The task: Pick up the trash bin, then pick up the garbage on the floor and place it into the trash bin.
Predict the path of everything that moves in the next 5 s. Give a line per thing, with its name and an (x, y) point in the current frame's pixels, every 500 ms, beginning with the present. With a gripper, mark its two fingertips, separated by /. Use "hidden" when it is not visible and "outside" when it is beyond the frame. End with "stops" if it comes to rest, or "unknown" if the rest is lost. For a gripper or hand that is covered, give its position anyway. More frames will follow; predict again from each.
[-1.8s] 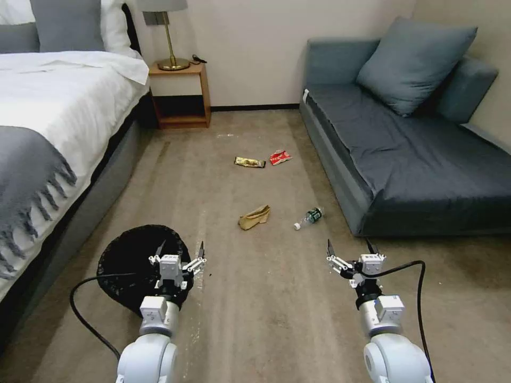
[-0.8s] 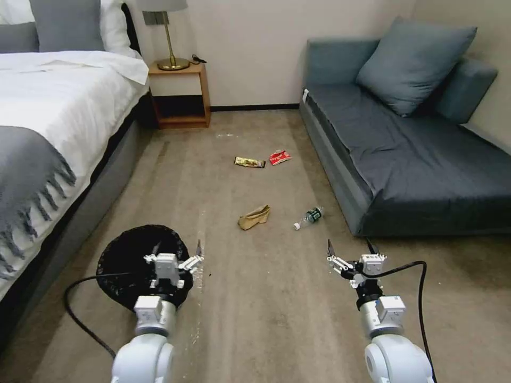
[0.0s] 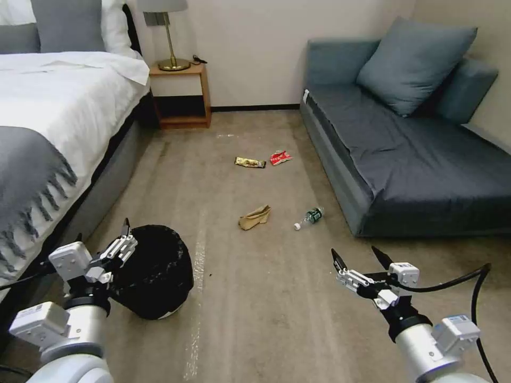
black-lined trash bin: (146, 271) (146, 271) (146, 271) (147, 270) (147, 269) (147, 270) (135, 271) (124, 271) (119, 273) (116, 274) (115, 277)
crumpled brown paper bag: (255, 218) (255, 218) (255, 218) (255, 218) (256, 218) (257, 218) (255, 218) (254, 219) (254, 220) (253, 228) (253, 241)
plastic bottle with green label: (310, 218) (310, 218) (310, 218) (310, 218) (311, 218) (312, 219) (310, 218) (310, 219) (310, 220) (310, 228) (314, 241)
yellow snack wrapper: (250, 162) (250, 162) (250, 162) (251, 162) (252, 163) (253, 163) (251, 162) (250, 162) (250, 163) (248, 168) (248, 175)
robot's left gripper: (83, 235)/(128, 219) (84, 251)/(125, 234) (76, 289)/(112, 267) (99, 291)/(126, 269) (109, 292)/(131, 270) (119, 286)/(127, 278) (108, 284)/(109, 282) (71, 272)/(73, 271) (70, 273)/(72, 273) (70, 276)/(72, 275) (69, 280)/(71, 279)

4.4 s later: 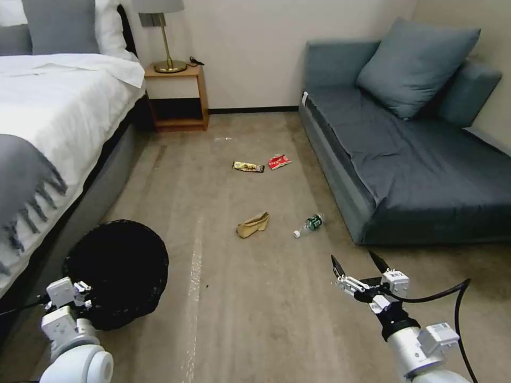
black-lined trash bin: (117, 274) (115, 276) (114, 279) (115, 280) (117, 282) (119, 283) (117, 287) (116, 291) (116, 295) stops
crumpled brown paper bag: (253, 226) (253, 239) (253, 252) (253, 267) (253, 283) (253, 301) (254, 308) stops
plastic bottle with green label: (310, 225) (313, 238) (316, 252) (320, 267) (324, 285) (328, 303) (331, 310) stops
yellow snack wrapper: (248, 167) (248, 174) (248, 181) (248, 190) (248, 198) (247, 207) (248, 211) stops
robot's left gripper: (70, 275)/(72, 274) (69, 280)/(71, 279) (69, 280)/(71, 279) (70, 283)/(72, 282) (73, 283)/(74, 282) (74, 285)/(76, 284) (73, 287)/(75, 287) (73, 288)/(75, 288) (72, 296)/(74, 295) (70, 300)/(72, 299) (71, 303)/(73, 302)
robot's right gripper: (371, 253)/(333, 258) (369, 256)/(332, 261) (369, 258)/(332, 262) (369, 258)/(332, 263) (368, 260)/(331, 265) (365, 264)/(329, 269) (333, 261)/(302, 275) (310, 253)/(286, 277) (278, 263)/(268, 292) (260, 279)/(256, 308) (260, 288)/(256, 312)

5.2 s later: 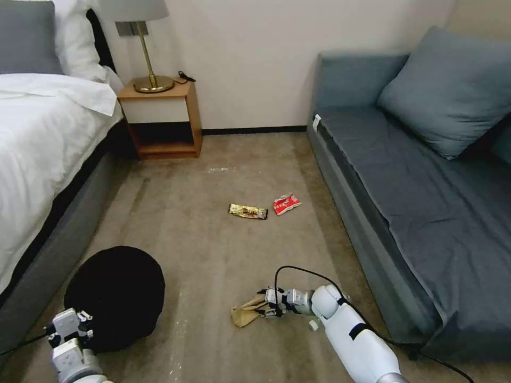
black-lined trash bin: (115, 298) (118, 298) (121, 297) (125, 295) (129, 292) (131, 291) (134, 293) (135, 296) (137, 294) (134, 294) (131, 294)
crumpled brown paper bag: (252, 310) (235, 292) (218, 275) (182, 255) (148, 263) (143, 286) (145, 295) (149, 297) (150, 294) stops
robot's left gripper: (71, 304)/(72, 303) (72, 306)/(73, 305) (75, 301)/(77, 300) (82, 297)/(83, 296) (85, 295)/(86, 294) (89, 294)/(90, 293) (88, 297)/(89, 297) (92, 299)/(94, 299) (91, 295)/(92, 294) (81, 296)/(83, 295) (84, 294)/(85, 294)
robot's right gripper: (259, 293)/(257, 311) (263, 305)/(263, 308) (257, 294)/(257, 294) (188, 258)/(188, 258) (155, 275)/(155, 275) (165, 279)/(160, 284) (184, 272)/(165, 290) (279, 275)/(259, 299) (327, 287)/(319, 320) (325, 297)/(329, 333) (337, 293)/(342, 325)

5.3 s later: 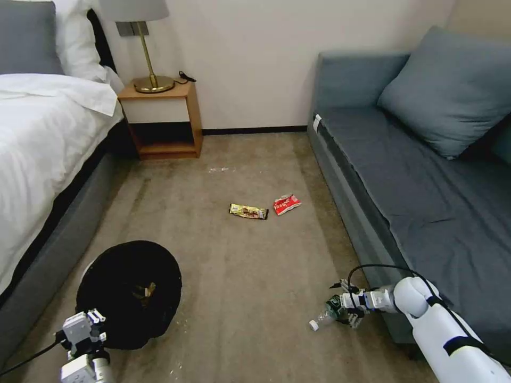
black-lined trash bin: (129, 294) (128, 296) (128, 297) (129, 298) (131, 295) (133, 283) (137, 285) (139, 287) (134, 288) stops
crumpled brown paper bag: (145, 294) (143, 294) (144, 294) (146, 295) (148, 293) (152, 282) (155, 284) hidden (154, 286) (152, 286) (150, 288)
plastic bottle with green label: (331, 311) (332, 311) (329, 309) (314, 304) (264, 284) (201, 253) (164, 256) (142, 277) (136, 304) (134, 304) (131, 305)
robot's left gripper: (83, 297)/(85, 297) (82, 304)/(84, 303) (81, 302)/(83, 301) (82, 302)/(83, 301) (83, 300)/(85, 299) (87, 287)/(88, 286) (91, 291)/(93, 290) (93, 288)/(95, 288) (87, 291)/(88, 291) (86, 292)/(87, 292) (83, 295)/(84, 294)
robot's right gripper: (333, 288)/(339, 320) (334, 291)/(341, 322) (332, 296)/(336, 314) (328, 304)/(329, 310) (277, 284)/(277, 291) (206, 256)/(202, 261) (166, 266)/(162, 272) (157, 272)/(147, 287) (168, 262)/(146, 296) (212, 234)/(190, 261) (291, 238)/(268, 254)

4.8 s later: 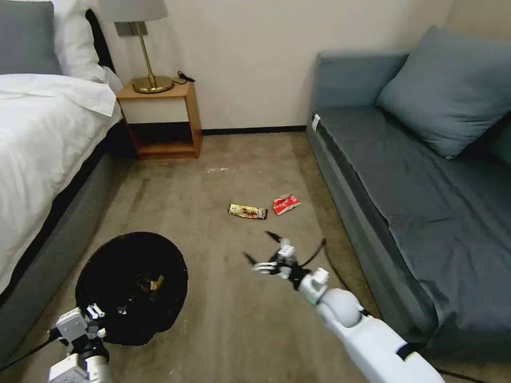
black-lined trash bin: (132, 288) (128, 292) (126, 295) (127, 296) (128, 298) (129, 299) (131, 300) (135, 286) (133, 266) (127, 270) (125, 271)
crumpled brown paper bag: (151, 286) (148, 289) (146, 292) (146, 293) (147, 294) (148, 295) (150, 297) (153, 285) (149, 269) (142, 273) (140, 275)
plastic bottle with green label: (132, 304) (129, 307) (127, 310) (127, 311) (128, 312) (129, 313) (131, 314) (134, 300) (132, 281) (126, 283) (124, 284)
yellow snack wrapper: (248, 211) (248, 212) (247, 216) (247, 227) (247, 241) (247, 256) (248, 274) (247, 285) stops
robot's left gripper: (85, 292)/(86, 291) (79, 299)/(80, 299) (78, 301)/(79, 300) (78, 301)/(80, 300) (79, 303)/(81, 302) (82, 303)/(83, 303) (85, 302)/(87, 302) (91, 296)/(92, 295) (90, 268)/(92, 267) (84, 268)/(86, 267) (81, 274)/(82, 274)
robot's right gripper: (268, 233)/(246, 253) (296, 243)/(272, 259) (293, 244)/(269, 260) (293, 244)/(269, 260) (292, 247)/(269, 264) (293, 250)/(270, 268) (301, 263)/(277, 281) (307, 259)/(282, 278) (274, 264)/(262, 291) (272, 262)/(263, 286) (256, 271)/(249, 294)

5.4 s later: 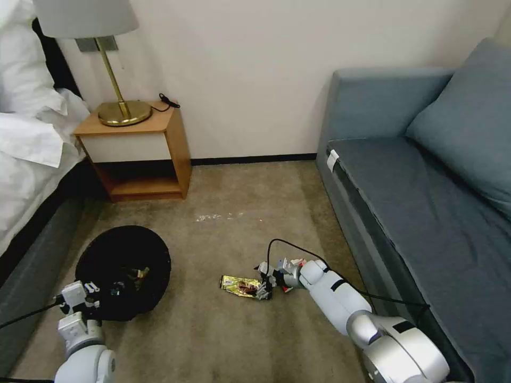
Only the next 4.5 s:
black-lined trash bin: (123, 273) (125, 277) (124, 281) (124, 285) (133, 285) (140, 278) (145, 272) (149, 266) (154, 259) (151, 259)
crumpled brown paper bag: (138, 276) (140, 280) (139, 283) (139, 286) (148, 286) (156, 279) (159, 274) (162, 269) (165, 264) (164, 263)
plastic bottle with green label: (122, 286) (124, 290) (123, 293) (122, 297) (131, 297) (140, 289) (144, 283) (148, 278) (152, 272) (149, 272)
yellow snack wrapper: (246, 287) (244, 288) (243, 281) (248, 266) (251, 235) (212, 199) (194, 215) (176, 232) (158, 248) (157, 263)
robot's left gripper: (82, 273)/(83, 272) (86, 276)/(87, 276) (81, 281)/(83, 281) (81, 285)/(83, 284) (93, 285)/(95, 285) (100, 277)/(101, 276) (108, 257)/(109, 257) (116, 256)/(117, 255) stops
robot's right gripper: (256, 269)/(248, 292) (260, 280)/(254, 301) (254, 290)/(251, 298) (261, 277)/(261, 277) (262, 248)/(262, 248) (219, 218)/(219, 218) (167, 253)/(167, 253) (171, 250)/(171, 250) (186, 247)/(179, 259) (191, 235)/(176, 259)

